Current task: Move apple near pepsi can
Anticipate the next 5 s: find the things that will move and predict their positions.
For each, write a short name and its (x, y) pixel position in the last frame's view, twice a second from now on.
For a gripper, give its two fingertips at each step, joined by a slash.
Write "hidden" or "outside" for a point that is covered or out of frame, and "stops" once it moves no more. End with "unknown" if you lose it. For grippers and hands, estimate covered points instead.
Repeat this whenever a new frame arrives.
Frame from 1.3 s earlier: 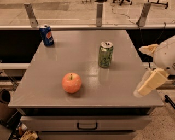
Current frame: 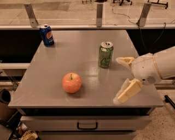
red apple: (72, 83) (72, 83) (72, 83) (72, 83) (72, 83) (72, 83) (72, 83) (71, 81) (71, 81) (70, 80) (70, 76)
robot gripper: (116, 102)/(117, 60) (111, 100)/(113, 59) (100, 100)/(105, 59) (89, 100)/(97, 60) (79, 99)/(89, 61) (71, 98)/(81, 63) (67, 97)/(75, 68) (65, 91)/(70, 72) (65, 91)/(70, 72) (64, 89)/(70, 71) (64, 86)/(69, 68)

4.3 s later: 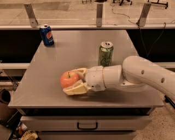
red apple: (70, 81) (70, 77) (70, 66) (70, 51) (68, 34) (68, 22) (68, 19) (69, 20) (68, 24) (67, 28) (65, 31)
robot gripper: (64, 91)/(70, 72) (64, 87)/(70, 69) (64, 76)/(70, 59) (63, 60)/(69, 43) (62, 43)/(69, 28) (62, 30)/(69, 17) (63, 26)/(69, 14) (63, 26)/(70, 15) (63, 29)/(69, 19) (62, 33)/(68, 23) (61, 37)/(67, 27)

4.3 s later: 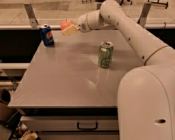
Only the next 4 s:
red apple: (67, 27) (66, 30) (65, 34) (64, 36) (63, 38) (62, 40) (62, 41) (61, 41) (60, 41)
robot gripper: (63, 32)/(68, 22) (61, 36)/(67, 26) (60, 39)/(66, 29) (60, 42)/(65, 31) (59, 44)/(65, 33) (58, 46)/(64, 35) (57, 46)/(63, 36) (56, 47)/(62, 36) (56, 47)/(62, 36)

